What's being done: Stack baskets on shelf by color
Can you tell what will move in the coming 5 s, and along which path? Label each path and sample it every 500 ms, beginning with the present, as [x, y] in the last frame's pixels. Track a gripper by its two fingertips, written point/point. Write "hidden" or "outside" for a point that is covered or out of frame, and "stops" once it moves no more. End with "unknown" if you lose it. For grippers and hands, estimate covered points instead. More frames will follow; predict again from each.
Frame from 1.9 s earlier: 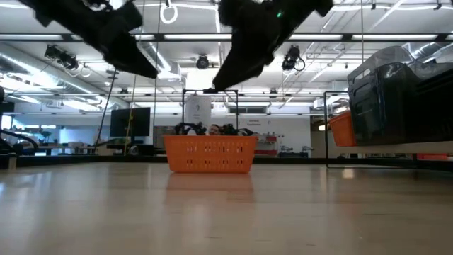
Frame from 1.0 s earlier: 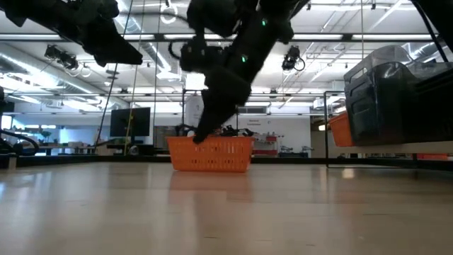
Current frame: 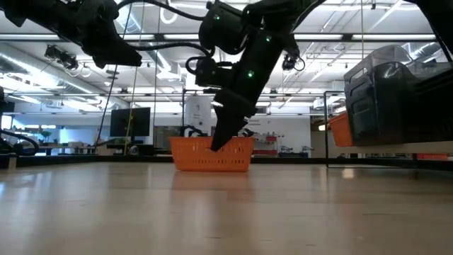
orange perforated basket: [212, 154] [236, 127] [288, 80] [333, 73] [357, 96] [362, 97] [365, 110] [366, 118] [367, 126] stops
clear plastic bin: [401, 88] [401, 88] [401, 88] [401, 88] [403, 87] [406, 85] [408, 83] stops
robot's left gripper: [141, 64]/[141, 59] [140, 65]/[140, 61] [140, 65]/[140, 61] [140, 65]/[140, 61] [140, 65]/[140, 61] [140, 65]/[140, 61] [140, 65]/[140, 61] [140, 65]/[140, 61] [140, 65]/[140, 61] [140, 65]/[140, 60] [154, 28]/[149, 20]
robot's right gripper: [213, 148]/[215, 145] [229, 141]/[229, 141] [290, 61]/[290, 61] [343, 51]/[343, 51] [380, 87]/[380, 87] [379, 79]/[379, 79] [388, 93]/[386, 93] [384, 94]/[379, 92] [380, 85]/[375, 86] [312, 41]/[312, 46] [247, 26]/[246, 34]

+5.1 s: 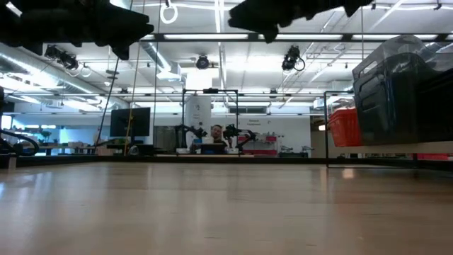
robot's left gripper: [153, 27]/[148, 18] [148, 34]/[147, 31] [132, 39]/[132, 38] [123, 46]/[123, 46] [121, 51]/[121, 51] [117, 49]/[117, 49] [116, 54]/[116, 54] [117, 57]/[117, 57] [117, 60]/[116, 59] stops
robot's right gripper: [232, 15]/[231, 24] [239, 42]/[239, 43] [278, 42]/[278, 43] [310, 35]/[309, 36] [316, 38]/[316, 38] [321, 49]/[321, 49] [327, 33]/[327, 33] [343, 14]/[343, 14] [346, 35]/[345, 35] [345, 40]/[344, 41] [345, 40]/[344, 40]

